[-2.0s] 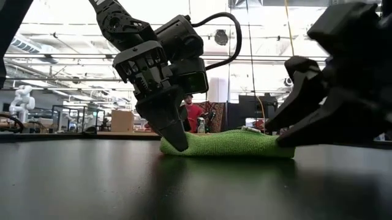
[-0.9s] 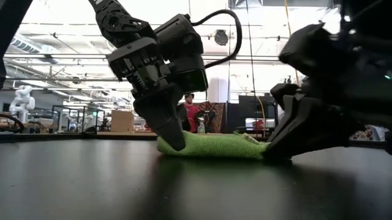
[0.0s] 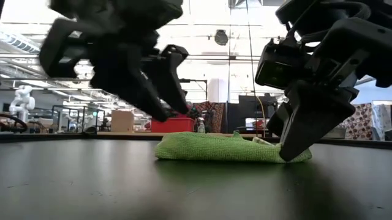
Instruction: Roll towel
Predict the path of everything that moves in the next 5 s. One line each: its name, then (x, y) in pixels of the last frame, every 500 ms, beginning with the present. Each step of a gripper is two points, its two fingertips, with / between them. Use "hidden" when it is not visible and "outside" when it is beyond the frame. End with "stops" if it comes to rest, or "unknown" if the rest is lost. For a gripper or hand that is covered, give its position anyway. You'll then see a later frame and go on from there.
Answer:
green towel: (232, 149) (230, 149) (230, 149) (230, 149) (225, 149) (224, 149) (228, 146) stops
left gripper: (164, 120)/(186, 112) (150, 161)/(177, 131) (162, 163)/(187, 137) (172, 161)/(185, 145) (169, 159)/(174, 150) (167, 153)/(171, 147) (179, 147)/(180, 140) (181, 144)/(183, 138) (183, 142)/(186, 136) (183, 141)/(187, 135) (175, 138)/(185, 134)
right gripper: (285, 160)/(282, 150) (281, 158)/(279, 149) (279, 158)/(276, 149) (278, 154)/(275, 146) (281, 143)/(271, 141) (314, 138)/(284, 126) (293, 155)/(271, 133) (291, 157)/(273, 138) (288, 158)/(274, 144) (283, 159)/(275, 148) (282, 160)/(279, 151)

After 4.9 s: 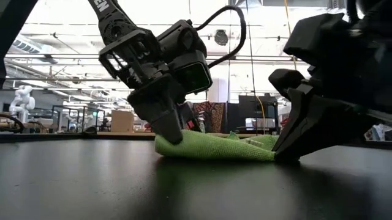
green towel: (223, 147) (243, 149) (233, 146) (237, 147) (242, 148) (237, 149) (234, 146) (233, 146) (229, 146) (214, 146) (227, 145)
left gripper: (178, 144)/(185, 137) (167, 115)/(187, 118) (151, 163)/(181, 135) (167, 162)/(185, 142) (182, 162)/(190, 149) (174, 159)/(178, 150) (180, 149)/(182, 142) (182, 145)/(183, 138) (182, 145)/(183, 138) (174, 138)/(180, 135) (155, 116)/(175, 118)
right gripper: (276, 159)/(273, 150) (310, 163)/(303, 154) (291, 136)/(282, 131) (302, 130)/(287, 133) (312, 125)/(291, 134) (330, 131)/(287, 119) (323, 154)/(289, 126) (306, 151)/(282, 127) (289, 152)/(275, 135) (265, 154)/(263, 146) (296, 158)/(290, 151)

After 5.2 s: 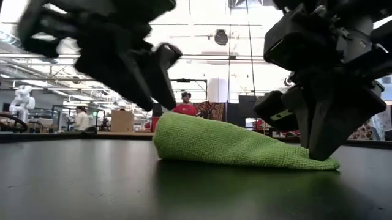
green towel: (238, 145) (239, 146) (243, 149) (247, 151) (250, 150) (251, 149) (243, 147) (233, 145) (235, 146) (267, 147) (257, 145)
left gripper: (149, 110)/(173, 109) (157, 138)/(182, 117) (167, 160)/(187, 133) (182, 162)/(189, 146) (190, 161)/(193, 151) (194, 155)/(195, 147) (192, 150)/(194, 143) (188, 145)/(192, 138) (179, 140)/(191, 135) (168, 124)/(193, 123) (156, 140)/(192, 121)
right gripper: (316, 160)/(307, 153) (314, 156)/(304, 150) (315, 156)/(304, 150) (315, 156)/(304, 150) (331, 125)/(293, 124) (357, 139)/(311, 122) (339, 150)/(307, 131) (308, 156)/(295, 142) (304, 162)/(298, 150) (358, 162)/(342, 153) (333, 140)/(319, 136)

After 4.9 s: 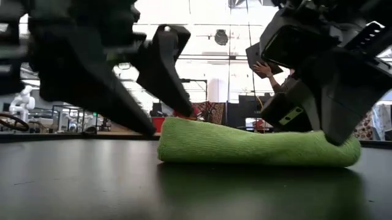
green towel: (256, 146) (262, 142) (266, 143) (268, 146) (268, 147) (268, 147) (268, 147) (268, 147) (269, 149) (260, 150) (257, 147)
left gripper: (152, 136)/(191, 116) (173, 158)/(195, 141) (187, 165)/(196, 150) (191, 163)/(197, 151) (192, 163)/(198, 151) (193, 163)/(198, 151) (193, 163)/(198, 151) (194, 163)/(199, 151) (195, 161)/(200, 151) (185, 160)/(190, 150) (173, 159)/(182, 149)
right gripper: (334, 144)/(321, 139) (328, 125)/(313, 123) (332, 114)/(311, 124) (326, 89)/(294, 112) (326, 65)/(289, 84) (351, 54)/(309, 69) (350, 48)/(310, 62) (371, 73)/(320, 81) (369, 154)/(326, 123) (338, 159)/(325, 133) (332, 152)/(333, 131)

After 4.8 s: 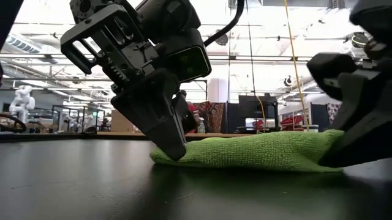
green towel: (254, 152) (261, 139) (283, 145) (274, 145) (266, 144) (260, 143) (259, 145) (258, 146) (256, 148) (255, 149) (262, 149)
left gripper: (179, 159)/(185, 150) (164, 158)/(176, 149) (191, 95)/(202, 100) (226, 125)/(235, 119) (261, 154)/(267, 138) (273, 166)/(280, 148) (274, 161)/(279, 149) (274, 161)/(279, 148) (275, 160)/(279, 148) (266, 160)/(272, 147) (221, 163)/(237, 144)
right gripper: (320, 163)/(325, 139) (352, 136)/(347, 119) (375, 139)/(364, 123) (362, 137)/(350, 122) (348, 135)/(336, 121) (380, 116)/(347, 116) (373, 114)/(321, 100) (342, 147)/(295, 110) (333, 156)/(314, 127) (328, 164)/(331, 141) (341, 165)/(344, 143)

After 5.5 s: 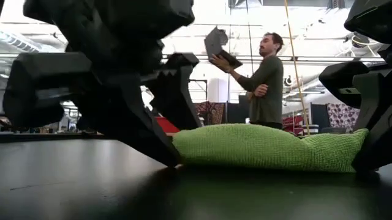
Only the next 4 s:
green towel: (268, 149) (268, 147) (290, 144) (287, 144) (289, 146) (286, 148) (283, 146) (279, 142) (279, 142)
left gripper: (175, 166)/(202, 140) (184, 167)/(194, 148) (190, 154)/(195, 144) (182, 155)/(185, 146) (184, 158)/(186, 149) (185, 157)/(188, 147) (188, 135)/(194, 130) (184, 101)/(198, 100) (171, 98)/(194, 90)
right gripper: (354, 167)/(357, 144) (354, 167)/(357, 144) (387, 150)/(378, 130) (391, 116)/(363, 92) (388, 152)/(339, 113) (368, 161)/(346, 134) (356, 167)/(350, 148) stops

